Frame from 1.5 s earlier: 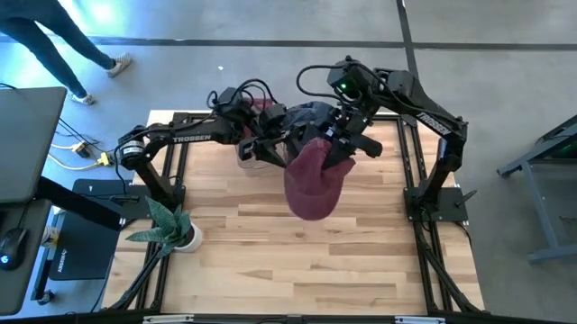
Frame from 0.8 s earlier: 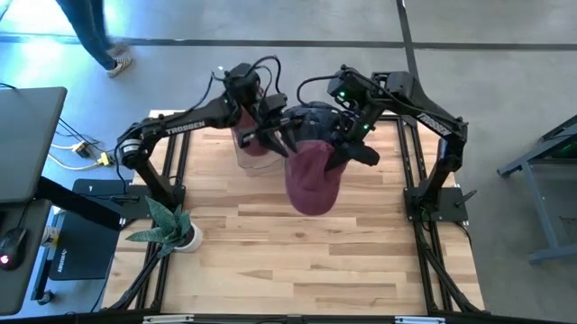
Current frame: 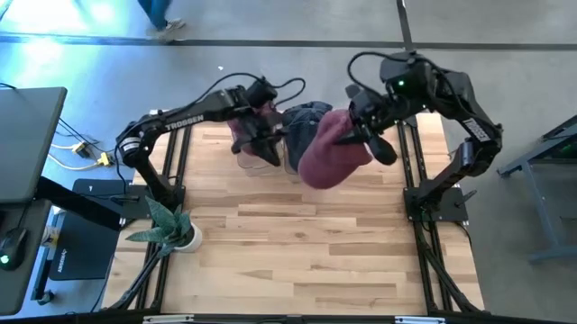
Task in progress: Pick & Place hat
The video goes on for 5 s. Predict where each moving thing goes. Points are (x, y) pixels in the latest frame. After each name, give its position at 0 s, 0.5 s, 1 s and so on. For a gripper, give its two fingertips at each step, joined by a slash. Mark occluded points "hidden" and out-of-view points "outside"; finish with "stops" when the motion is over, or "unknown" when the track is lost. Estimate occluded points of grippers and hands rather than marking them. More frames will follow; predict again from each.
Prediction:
maroon baseball cap: (332, 149) (338, 142) (345, 134) (349, 127) (346, 122) (345, 122) (345, 123) (338, 109) (328, 90) (324, 82) (324, 80)
robot's left gripper: (277, 164)/(276, 164) (311, 154)/(308, 156) (325, 168)/(309, 173) (333, 153)/(321, 159) (329, 148)/(328, 149) (329, 145)/(329, 146) (329, 147)/(328, 148) (320, 125)/(320, 126) (313, 107)/(313, 107) stops
robot's right gripper: (334, 144)/(334, 144) (347, 127)/(347, 126) (355, 129)/(355, 129) (361, 138)/(361, 138) (366, 148)/(362, 137) (355, 131)/(359, 119) (367, 122)/(368, 113) (384, 112)/(387, 96) (369, 118)/(374, 100) (340, 124)/(343, 109) (337, 112)/(339, 106)

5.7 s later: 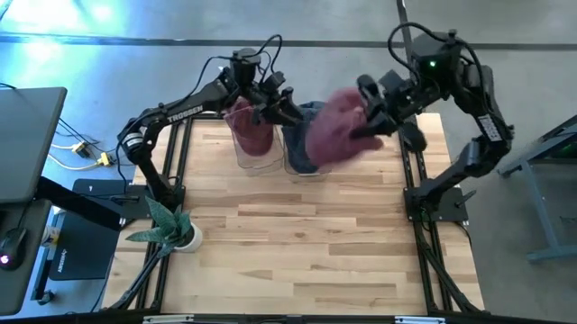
maroon baseball cap: (341, 130) (318, 153) (321, 168) (325, 179) (324, 184) (321, 188) (338, 180) (334, 188) (323, 181) (328, 171) (328, 169)
robot's left gripper: (304, 119)/(297, 125) (319, 115)/(315, 122) (311, 154)/(301, 158) (310, 136)/(296, 142) (324, 146)/(309, 155) (310, 173)/(289, 176) (312, 136)/(291, 144) (333, 153)/(317, 159) (322, 168)/(301, 174) (311, 154)/(289, 160) (316, 140)/(297, 147)
robot's right gripper: (349, 133)/(349, 133) (332, 156)/(332, 156) (335, 164)/(335, 164) (342, 174)/(341, 174) (334, 171)/(334, 171) (337, 171)/(337, 171) (341, 165)/(341, 164) (336, 160)/(335, 159) stops

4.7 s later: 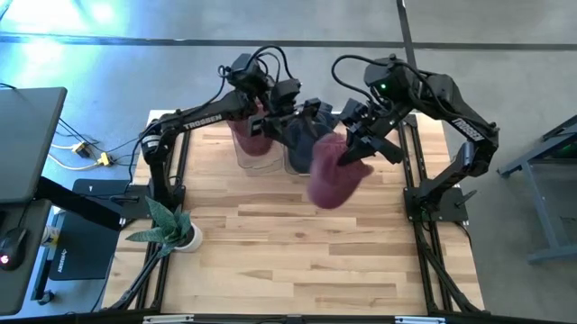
maroon baseball cap: (336, 171) (322, 168) (339, 176) (335, 154) (344, 149) (334, 135) (333, 121) (334, 96) (329, 82) (320, 82) (318, 89)
robot's left gripper: (314, 143)/(294, 149) (316, 143)/(300, 148) (317, 168)/(301, 169) (318, 171)/(304, 171) (327, 169)/(312, 171) (321, 153)/(320, 153) (313, 140)/(313, 140) (318, 117)/(318, 117) (317, 104)/(317, 105) (317, 103)/(312, 106) (309, 85)/(301, 90)
robot's right gripper: (340, 164)/(339, 164) (333, 155)/(333, 155) (335, 152)/(335, 151) (343, 137)/(343, 136) (346, 136)/(346, 135) (350, 151)/(348, 146) (370, 130)/(369, 105) (365, 151)/(366, 133) (329, 127)/(329, 117) (336, 112)/(336, 111) (350, 101)/(350, 100)

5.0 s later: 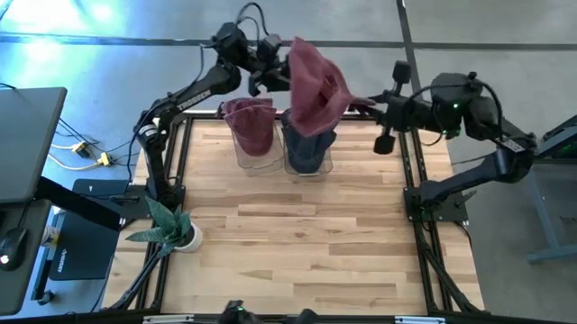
maroon baseball cap: (318, 89) (318, 106) (301, 127) (292, 130) (295, 123) (296, 122) (295, 121) (292, 121) (293, 119) (297, 108) (298, 107)
robot's left gripper: (309, 85)/(301, 90) (269, 47)/(268, 47) (272, 73)/(272, 73) (280, 112)/(280, 112) (278, 111)/(278, 111) (282, 93)/(282, 93) (297, 132)/(297, 132) (299, 118)/(299, 118) (271, 102)/(269, 106) (276, 109)/(270, 128) (282, 114)/(280, 127)
robot's right gripper: (350, 101)/(350, 100) (348, 118)/(348, 117) (328, 136)/(328, 135) (329, 138)/(329, 137) (331, 139)/(331, 138) (331, 134)/(331, 134) (325, 127)/(326, 126) (324, 135)/(324, 134) (324, 132)/(324, 131) (325, 121)/(325, 121) (325, 119)/(325, 119)

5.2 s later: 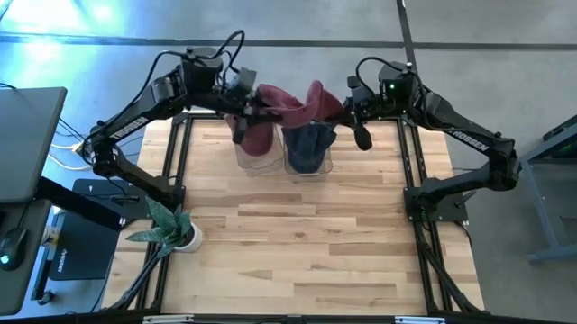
maroon baseball cap: (299, 106) (304, 107) (268, 131) (264, 132) (260, 134) (258, 133) stops
robot's left gripper: (283, 115)/(282, 121) (282, 114)/(282, 114) (268, 117)/(268, 117) (256, 123)/(256, 123) (260, 130)/(260, 130) (255, 120)/(255, 124) (249, 107)/(252, 115) (246, 141)/(247, 149) (236, 133)/(239, 141) (241, 179)/(242, 185) (250, 174)/(250, 174)
robot's right gripper: (325, 119)/(324, 119) (323, 124)/(322, 117) (332, 134)/(331, 121) stops

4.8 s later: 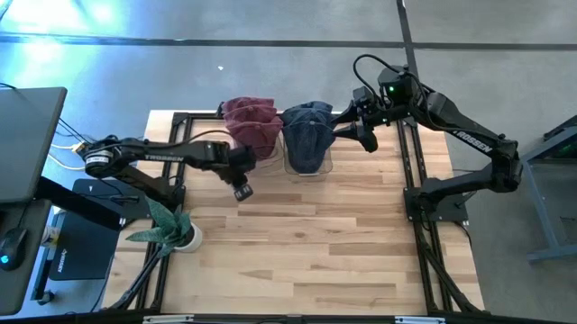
robot's left gripper: (243, 183)/(244, 185) (244, 167)/(244, 167) (232, 172)/(232, 172) (262, 176)/(262, 176) (277, 176)/(277, 176) (284, 165)/(284, 165) (284, 164)/(284, 164) (266, 165)/(266, 165) (244, 170)/(244, 170) (226, 173)/(226, 173) (229, 175)/(229, 175)
robot's right gripper: (332, 134)/(331, 124) (331, 132)/(331, 122) (331, 131)/(332, 122) (324, 145)/(325, 136) (358, 148)/(358, 146) (367, 189)/(367, 189) (367, 193)/(367, 193) (363, 195)/(363, 195) stops

